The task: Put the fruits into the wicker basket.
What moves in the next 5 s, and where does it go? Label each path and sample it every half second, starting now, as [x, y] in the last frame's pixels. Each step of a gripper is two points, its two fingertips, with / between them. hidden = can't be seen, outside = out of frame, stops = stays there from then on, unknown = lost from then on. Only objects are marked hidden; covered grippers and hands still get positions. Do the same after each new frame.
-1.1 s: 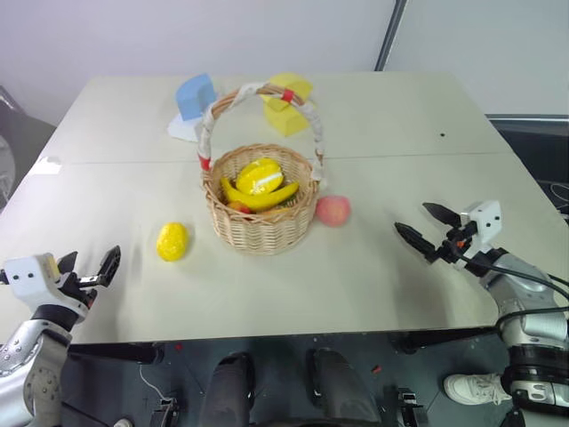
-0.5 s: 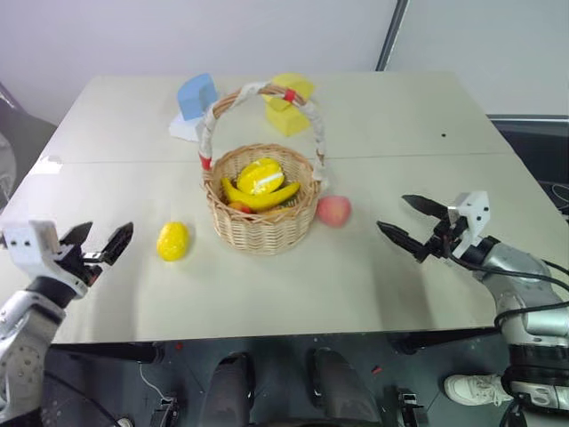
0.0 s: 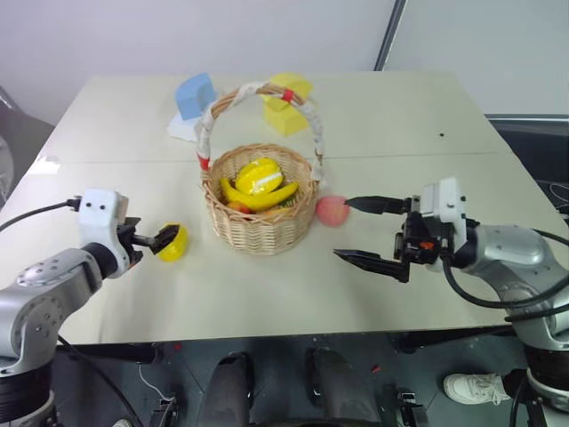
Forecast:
yellow lemon: [172, 241] [172, 241] [149, 232] [246, 174] [296, 189] [303, 191] [301, 191] [299, 191] [299, 191] [317, 186] hidden
pink peach: [333, 211] [333, 211] [333, 211] [340, 211] [340, 211] [350, 208] [309, 193] [255, 178] [246, 177] [268, 165] [372, 140]
wicker basket with handle: [262, 180] [262, 180] [262, 180] [271, 180] [271, 180] [271, 180] [268, 180] [265, 180] [265, 180] [287, 166] [389, 143]
left gripper: [140, 218]/[179, 225] [160, 237]/[198, 241] [132, 227]/[166, 232] [232, 166]/[264, 182] [228, 186]/[256, 211] [221, 194]/[249, 222] [212, 194]/[240, 223] [210, 194]/[239, 223] [221, 193]/[251, 223] [233, 191]/[262, 222] [250, 189]/[277, 221]
right gripper: [333, 251]/[344, 202] [312, 270]/[317, 216] [310, 270]/[316, 216] [316, 249]/[325, 198] [324, 222]/[347, 193] [335, 216]/[359, 193] [295, 204]/[319, 175] [270, 198]/[294, 161] [304, 187]/[322, 160] [327, 147]/[339, 142] [432, 137]/[443, 133]

